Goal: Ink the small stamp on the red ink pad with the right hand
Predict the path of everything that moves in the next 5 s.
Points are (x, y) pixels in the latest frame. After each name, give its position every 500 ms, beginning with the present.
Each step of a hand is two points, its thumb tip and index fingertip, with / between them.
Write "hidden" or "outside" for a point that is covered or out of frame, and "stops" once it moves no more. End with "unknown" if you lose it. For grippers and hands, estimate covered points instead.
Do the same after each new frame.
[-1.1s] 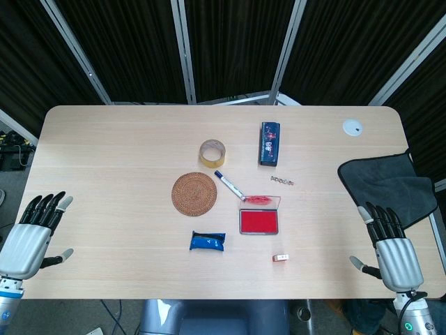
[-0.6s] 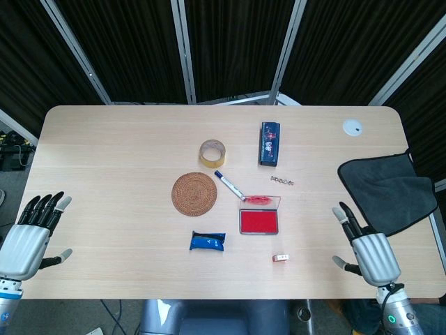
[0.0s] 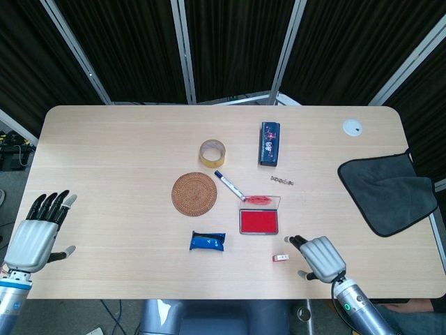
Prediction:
small white and red stamp: (280, 258) (280, 258) (280, 258) (280, 258) (279, 254) (272, 239) (261, 220) (265, 219) stops
right robot hand: (299, 272)/(286, 239) (288, 265)/(279, 242) (285, 264)/(278, 247) (283, 262)/(278, 251) (280, 256)/(277, 248) (272, 242)/(269, 234) (261, 223)/(258, 215) (265, 222)/(261, 214) stops

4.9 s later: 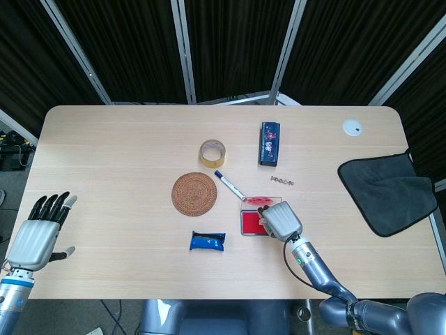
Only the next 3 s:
small white and red stamp: (266, 221) (275, 219) (289, 226) (293, 228) stops
right robot hand: (265, 225)/(262, 217) (275, 223)/(271, 214) (291, 229)/(287, 221) (295, 231)/(291, 223) (298, 235)/(291, 221) (298, 238)/(290, 218) (320, 239)/(317, 207)

